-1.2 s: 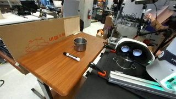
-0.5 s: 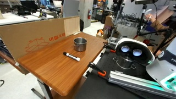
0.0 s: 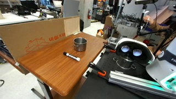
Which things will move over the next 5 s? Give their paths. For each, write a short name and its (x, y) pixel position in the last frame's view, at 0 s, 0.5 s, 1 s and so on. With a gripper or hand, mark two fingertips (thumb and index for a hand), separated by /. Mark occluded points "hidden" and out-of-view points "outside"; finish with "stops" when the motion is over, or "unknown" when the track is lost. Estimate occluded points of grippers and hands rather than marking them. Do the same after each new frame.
white marker with black cap: (71, 56) (71, 56) (71, 56) (71, 56) (71, 56) (71, 56) (72, 56) (72, 56) (72, 56) (70, 56) (66, 45)
human hand: (147, 16)/(143, 18) (146, 19)/(142, 21) (145, 22)/(141, 24) (145, 25)/(141, 28) (145, 29)/(142, 31) (146, 31)/(143, 33) (146, 31)/(143, 33) (146, 31)/(143, 33) (146, 29)/(142, 31) (145, 22)/(142, 24) (147, 16)/(143, 18)
gripper: (114, 13)/(111, 14) (108, 19)/(105, 23) (99, 27)/(95, 34) (89, 36)/(85, 44) (83, 45)/(79, 54) (77, 53)/(73, 64) (75, 55)/(71, 62) (74, 55)/(73, 58) (74, 55)/(73, 58) (71, 57)/(69, 60) (67, 44)/(65, 47)

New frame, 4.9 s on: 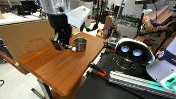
white marker with black cap: (66, 46) (70, 40) (73, 33) (77, 29) (80, 31) (81, 36) (81, 40) (80, 42) stops
human hand: (147, 16)/(143, 18) (147, 18)/(144, 20) (148, 20)/(144, 22) (148, 22)/(144, 24) (147, 25)/(143, 27) (146, 27)/(142, 29) (145, 29)/(142, 31) (145, 29)/(142, 30) (145, 28)/(142, 29) (146, 22)/(143, 24) (148, 16)/(145, 18)
gripper: (67, 46)/(65, 49) (66, 34)/(64, 36) (73, 29)/(70, 30) (77, 30)/(75, 31) (80, 30)/(78, 32) (81, 36)/(79, 38) (81, 39)/(79, 41) (82, 39)/(77, 43) (84, 37)/(76, 43) (83, 35)/(75, 41) (81, 30)/(72, 34)

